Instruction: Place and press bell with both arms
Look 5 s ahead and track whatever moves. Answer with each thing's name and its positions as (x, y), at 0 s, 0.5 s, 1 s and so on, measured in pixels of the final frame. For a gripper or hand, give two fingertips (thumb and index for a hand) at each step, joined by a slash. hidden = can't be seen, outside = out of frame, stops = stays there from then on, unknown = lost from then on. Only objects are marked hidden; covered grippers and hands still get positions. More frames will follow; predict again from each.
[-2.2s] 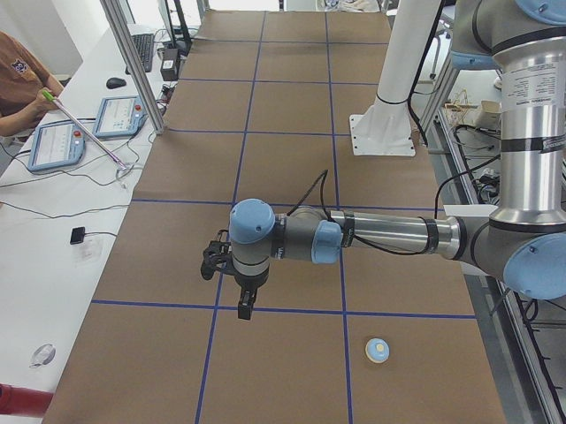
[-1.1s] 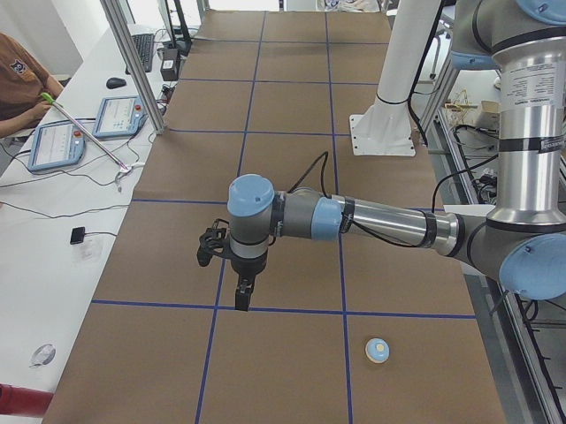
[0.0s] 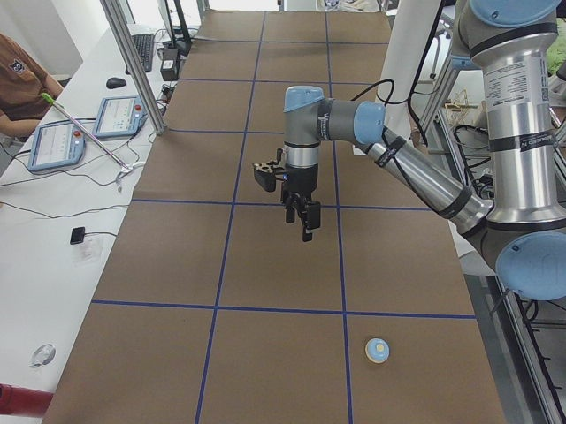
robot's left gripper: (306, 241)/(291, 224) (337, 246)/(311, 239) (363, 265)/(333, 266) (367, 301)/(336, 302) (373, 325)/(342, 326) (377, 331)/(347, 331) (383, 335)/(352, 335) (384, 342)/(353, 343) (385, 343)/(355, 344) (391, 343)/(361, 345) (393, 352)/(362, 353)

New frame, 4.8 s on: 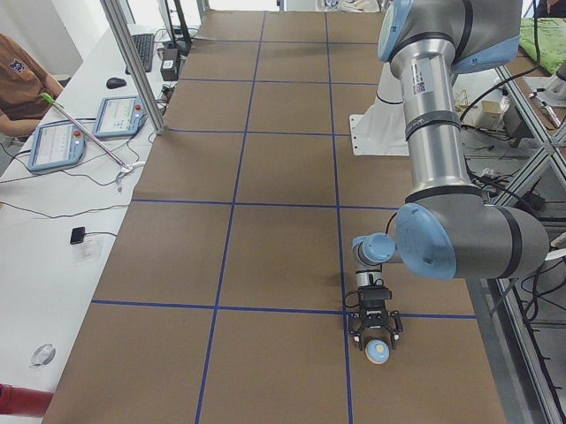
blue call bell: (377, 351) (377, 351) (379, 351) (381, 335) (348, 307) (274, 261) (242, 200) (233, 152) (241, 137) (247, 124) (251, 127)
robot's left gripper: (392, 349)/(362, 350) (393, 354)/(363, 355) (390, 359)/(369, 359) (394, 342)/(372, 342) (365, 327)/(345, 325) (275, 277)/(262, 270) (226, 202)/(222, 192) (230, 150)/(232, 138) (239, 128)/(244, 117) (241, 128)/(245, 118) (242, 131)/(246, 122)

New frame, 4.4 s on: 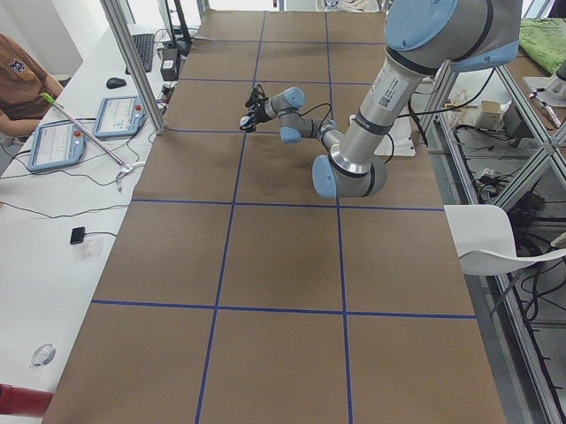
blue call bell: (247, 124) (250, 127) (254, 129) hidden hidden hidden (256, 131) stops
robot's left gripper: (241, 129)/(245, 118) (241, 131)/(245, 121) (244, 132)/(249, 121) (245, 124)/(251, 110) (221, 127)/(228, 113) (197, 165)/(207, 151) (196, 208)/(208, 192) (208, 234)/(221, 215) (215, 268)/(230, 247) (217, 278)/(233, 256) (217, 279)/(233, 257)
robot's right gripper: (274, 10)/(274, 5) (274, 10)/(274, 5) (274, 10)/(274, 5) (274, 10)/(273, 5) (264, 12)/(263, 7) (247, 38)/(248, 30) (241, 68)/(243, 61) (249, 95)/(249, 95) (250, 113)/(250, 113) (252, 120)/(252, 120) (255, 123)/(255, 123)

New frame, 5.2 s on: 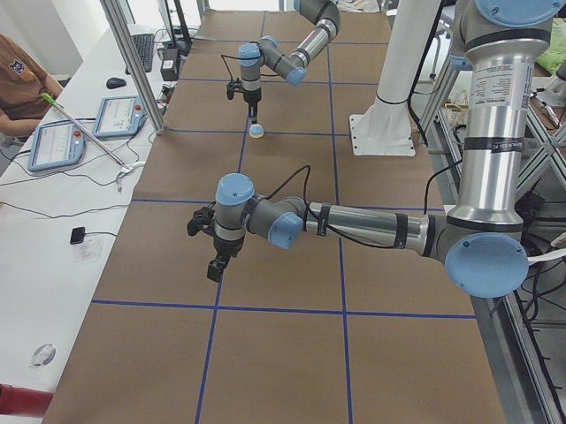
robot's left gripper: (217, 280)/(233, 257) (217, 279)/(233, 257) (217, 279)/(233, 257) (217, 279)/(233, 257) (217, 280)/(233, 257) (217, 280)/(233, 258) (217, 281)/(233, 259) (217, 281)/(233, 259) (217, 281)/(233, 259) (218, 282)/(234, 260) (222, 295)/(238, 270)
robot's right gripper: (255, 124)/(255, 124) (256, 124)/(256, 124) (255, 125)/(255, 125) (255, 125)/(255, 125) (255, 125)/(255, 125) (255, 125)/(255, 125) (256, 126)/(256, 126) (256, 126)/(256, 126) (249, 117)/(249, 117) (248, 92)/(249, 86) (253, 53)/(251, 44)

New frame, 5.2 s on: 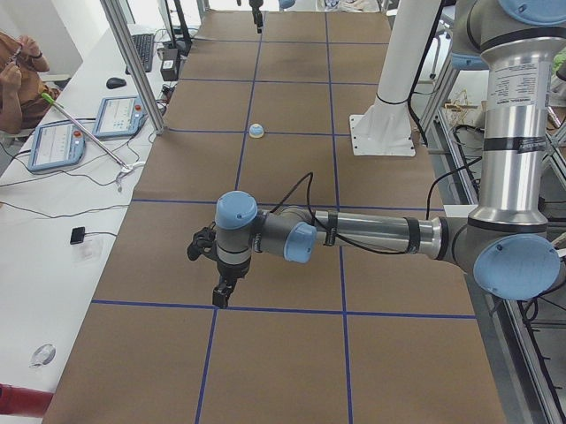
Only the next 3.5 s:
hand on the right: (19, 43)/(21, 37) (25, 45)/(27, 39) (30, 46)/(33, 40) (32, 47)/(35, 40) (31, 46)/(34, 40) (29, 45)/(32, 39) (25, 44)/(28, 38) (22, 43)/(25, 37)
robot's left gripper: (224, 305)/(240, 278) (236, 320)/(250, 291) (248, 323)/(260, 292) stops
robot's right gripper: (260, 34)/(256, 26) (278, 13)/(274, 6) (283, 12)/(280, 5) stops

